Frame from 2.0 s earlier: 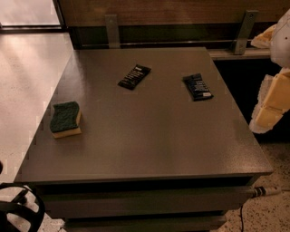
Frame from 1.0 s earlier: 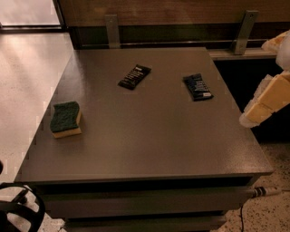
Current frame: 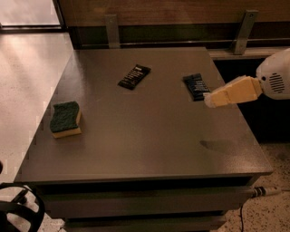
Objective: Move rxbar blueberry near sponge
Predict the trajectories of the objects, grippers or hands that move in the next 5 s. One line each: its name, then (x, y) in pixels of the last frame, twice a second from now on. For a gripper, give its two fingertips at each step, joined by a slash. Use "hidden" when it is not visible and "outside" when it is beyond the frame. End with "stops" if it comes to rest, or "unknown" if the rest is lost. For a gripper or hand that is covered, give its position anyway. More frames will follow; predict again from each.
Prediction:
yellow-fingered robot gripper: (207, 101)/(268, 63) (202, 79)/(261, 59) (197, 73)/(254, 60) (191, 76)/(246, 63) (185, 79)/(237, 66) (182, 81)/(230, 69) (182, 84)/(227, 72) (181, 88)/(225, 77) (179, 88)/(223, 77) (178, 88)/(220, 78) (178, 87)/(217, 78)

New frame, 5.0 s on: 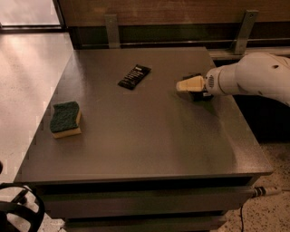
dark blue blueberry rxbar: (198, 87) (202, 87) (204, 87) (204, 87) (206, 84) (209, 80) (212, 75) (202, 79) (185, 86) (181, 87) (167, 88)
yellow-fingered robot gripper: (178, 87)/(217, 78) (190, 85)/(209, 81) (193, 84)/(206, 82) (193, 84)/(205, 82) (196, 82)/(208, 79) (199, 78)/(211, 74) (202, 73)/(214, 69) (191, 78)/(203, 72) (174, 85)/(187, 77) (169, 86)/(183, 78) (155, 88)/(168, 78)

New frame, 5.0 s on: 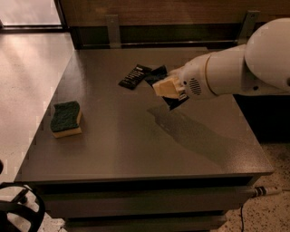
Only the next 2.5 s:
dark blue blueberry rxbar: (167, 88) (141, 97) (116, 106) (103, 112) (101, 111) (99, 120)
yellow-fingered robot gripper: (155, 88)/(168, 78) (129, 97)/(143, 87) (106, 108)/(119, 97) (92, 114)/(105, 101) (90, 113)/(104, 100) (84, 118)/(103, 99)

